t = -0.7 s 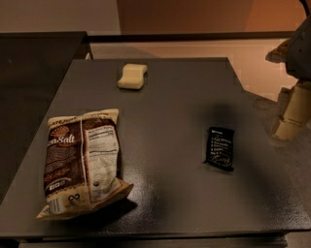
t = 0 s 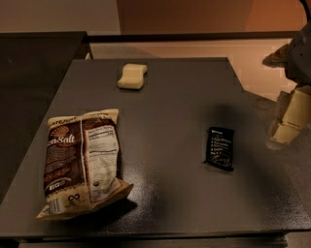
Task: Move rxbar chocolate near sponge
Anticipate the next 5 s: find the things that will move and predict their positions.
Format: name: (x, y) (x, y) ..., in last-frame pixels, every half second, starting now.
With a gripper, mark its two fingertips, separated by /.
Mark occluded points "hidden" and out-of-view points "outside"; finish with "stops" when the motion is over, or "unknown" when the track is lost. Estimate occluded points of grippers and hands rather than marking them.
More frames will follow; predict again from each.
black rxbar chocolate bar: (220, 148) (220, 148) (220, 148) (220, 148) (220, 148) (220, 149) (220, 150) (219, 151) (219, 151) (218, 151) (213, 144)
robot gripper: (270, 146)/(263, 62) (259, 156)/(253, 76) (248, 166)/(242, 89) (240, 172)/(236, 97) (233, 177)/(230, 105) (226, 179)/(224, 112) (222, 175)/(219, 120) (217, 171)/(215, 127) (214, 167)/(212, 131) (212, 165)/(211, 132) (207, 157)/(207, 125)

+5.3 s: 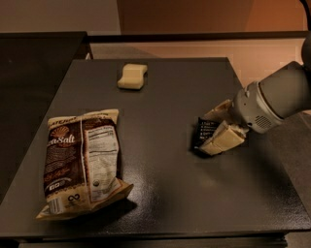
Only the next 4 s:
black rxbar chocolate bar: (208, 137) (200, 126) (193, 115) (184, 105) (173, 97) (161, 89) (155, 86) (154, 86) (152, 87)
robot gripper: (201, 149)/(202, 118) (193, 138)/(196, 109) (185, 127)/(189, 99) (176, 116)/(182, 91) (164, 107)/(171, 85) (153, 98)/(161, 79) (147, 94)/(155, 77) (146, 94)/(154, 78) (144, 95)/(153, 79)

